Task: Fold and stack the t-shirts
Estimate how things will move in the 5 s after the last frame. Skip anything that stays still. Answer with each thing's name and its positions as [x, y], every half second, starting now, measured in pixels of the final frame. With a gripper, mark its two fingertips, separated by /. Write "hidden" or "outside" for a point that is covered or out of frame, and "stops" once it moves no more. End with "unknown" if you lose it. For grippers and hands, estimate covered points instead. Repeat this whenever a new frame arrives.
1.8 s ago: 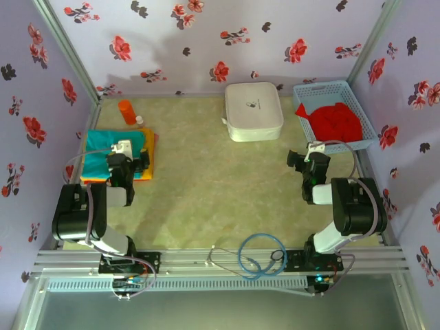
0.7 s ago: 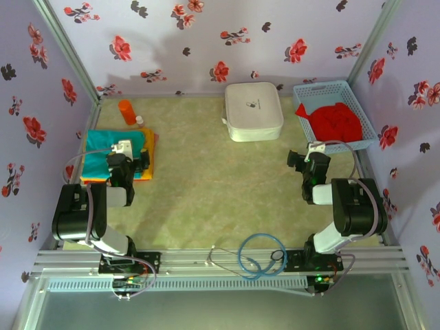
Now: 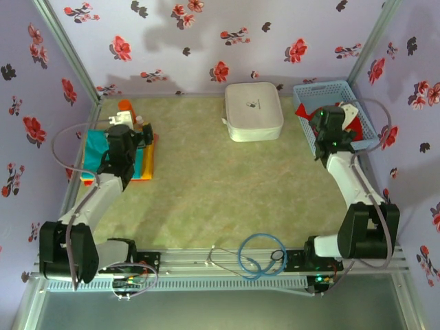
red t-shirt: [333, 123] [333, 123] [333, 123] [333, 124] [332, 123] [327, 120] [323, 117] [293, 129] [281, 138] [278, 145] [278, 145]
light blue plastic basket: [334, 117] [334, 117] [334, 117] [334, 117] [334, 117] [333, 117] [333, 116] [328, 122] [326, 124] stops
robot's left gripper: [100, 134]/[126, 130] [130, 139]/[157, 141] [139, 152]/[165, 154] [142, 154]/[168, 156] [140, 154]/[167, 156] [138, 154]/[166, 156] [140, 153]/[167, 155] [142, 154]/[168, 155] [142, 163]/[168, 162] [154, 170]/[179, 172] [186, 161]/[209, 166]
robot's right gripper: [325, 116]/[348, 130] [329, 109]/[347, 124] [324, 123]/[338, 135] [323, 131]/[324, 132] [328, 123]/[328, 123] [340, 103]/[340, 103] [307, 102]/[307, 102] [242, 126]/[242, 126] [223, 155]/[230, 154] [231, 161]/[258, 164] [256, 162]/[283, 171]

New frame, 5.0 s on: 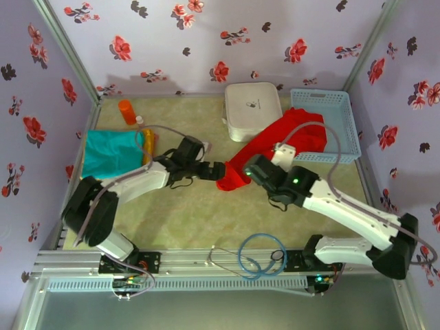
red t-shirt: [278, 145] [278, 145] [277, 145] [262, 144] [253, 145] [261, 139] [246, 142] [213, 153] [184, 177] [185, 181] [185, 181]
light blue plastic basket: [324, 125] [324, 125] [324, 125] [315, 133] [308, 139] [307, 141] [310, 139] [314, 135] [324, 125] [328, 117] [328, 117]
robot's left gripper: [187, 161]/[209, 166] [210, 162]/[230, 168] [212, 167]/[212, 167] [193, 145]/[193, 145] [177, 145]/[177, 145] [190, 124]/[190, 124] [199, 98]/[199, 98] [159, 84]/[159, 84] [158, 126]/[158, 126] [155, 134]/[155, 134] [156, 134]/[156, 134]
robot's right gripper: [257, 162]/[284, 171] [283, 159]/[308, 172] [285, 169]/[309, 182] [288, 167]/[305, 177] [278, 163]/[291, 171] [280, 172]/[296, 181] [278, 178]/[295, 188] [287, 169]/[303, 181] [316, 158]/[330, 173] [314, 147]/[332, 162] [276, 171]/[295, 182]

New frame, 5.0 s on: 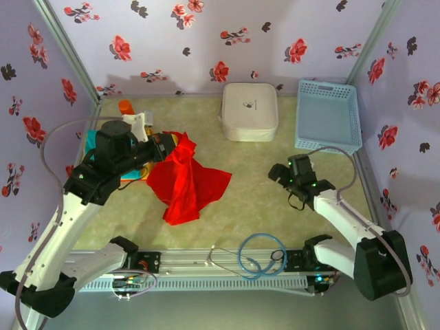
red t-shirt: [185, 181] [185, 182] [185, 183] [184, 184] [197, 182] [213, 180] [221, 180] [222, 182] [223, 186] stops
robot's left gripper: [156, 134]/[156, 134] [156, 136]/[156, 136] [152, 141]/[152, 141] [146, 146]/[146, 146] [144, 152]/[144, 152] [136, 151]/[136, 151] [136, 149]/[136, 149] [137, 147]/[137, 147] [143, 153]/[143, 153] stops
robot's right gripper: [276, 171]/[294, 182] [227, 174]/[247, 180] [223, 174]/[239, 178] [211, 177]/[220, 179] [236, 172]/[236, 172] [283, 165]/[284, 165] [307, 172]/[307, 172] [298, 174]/[310, 180] [262, 192]/[279, 195] [241, 200]/[254, 199] [237, 202]/[245, 201]

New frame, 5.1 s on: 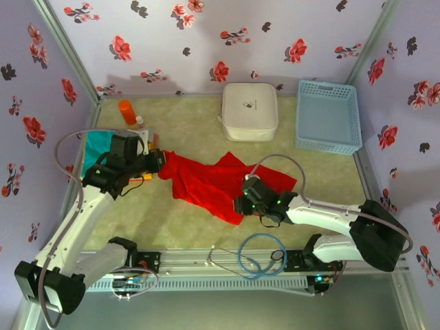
red t-shirt: [223, 186] [223, 186] [224, 185] [224, 183] [226, 175] [233, 157] [239, 147] [237, 148] [236, 148] stops
robot's left gripper: [144, 155]/[144, 155] [144, 155]/[144, 155] [145, 155]/[145, 155] [145, 156]/[145, 156] [149, 143]/[149, 143] [157, 115]/[160, 114] [143, 130]/[163, 128] [137, 177]/[153, 173] [152, 176]/[162, 171] [162, 175]/[170, 171] [161, 167]/[161, 167]
robot's right gripper: [237, 203]/[246, 202] [240, 204]/[247, 202] [240, 207]/[247, 205] [244, 204]/[244, 204] [272, 164]/[272, 164] [296, 109]/[296, 109] [282, 100]/[305, 107] [273, 142]/[297, 150] [277, 185]/[299, 194] [280, 189]/[301, 199] [287, 191]/[308, 201]

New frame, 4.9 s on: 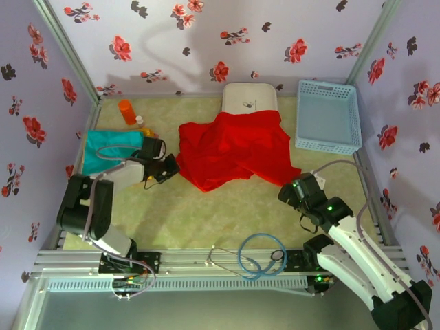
red t-shirt: [236, 148] [227, 158] [222, 164] [222, 164] [220, 166] [221, 168] stops
robot's left gripper: [164, 169]/[164, 169] [148, 172]/[148, 172] [144, 192]/[144, 192] [144, 192]/[144, 192] [141, 188]/[141, 188] [133, 183]/[133, 183] [134, 187]/[134, 187] [136, 189]/[136, 189] stops
robot's right gripper: [286, 191]/[307, 201] [286, 192]/[307, 201] [270, 190]/[285, 195] [267, 197]/[277, 200] [270, 194]/[270, 194] [294, 159]/[294, 159] [285, 158]/[301, 172] [292, 184]/[306, 195] [293, 172]/[301, 178] [293, 170]/[299, 175] [297, 176]/[297, 176]

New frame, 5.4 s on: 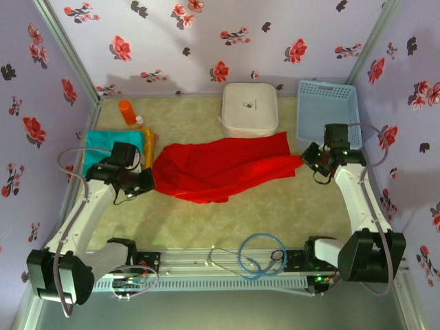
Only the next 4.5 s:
red t-shirt: [223, 168] [228, 171] [232, 168] [233, 166] [232, 168] [231, 168] [231, 168] [232, 171] [233, 177] [233, 177]
robot's left gripper: [134, 187]/[134, 187] [132, 182]/[132, 182] [145, 154]/[145, 154] [150, 156]/[160, 154] [167, 189]/[179, 189] [192, 184]/[200, 186] [179, 178]/[179, 178] [174, 168]/[175, 170] [219, 184]/[221, 198] [176, 193]/[186, 202]
robot's right gripper: [308, 158]/[308, 158] [318, 173]/[318, 173] [316, 172]/[316, 172] [317, 163]/[317, 163] [314, 173]/[314, 173] [312, 180]/[312, 180] stops

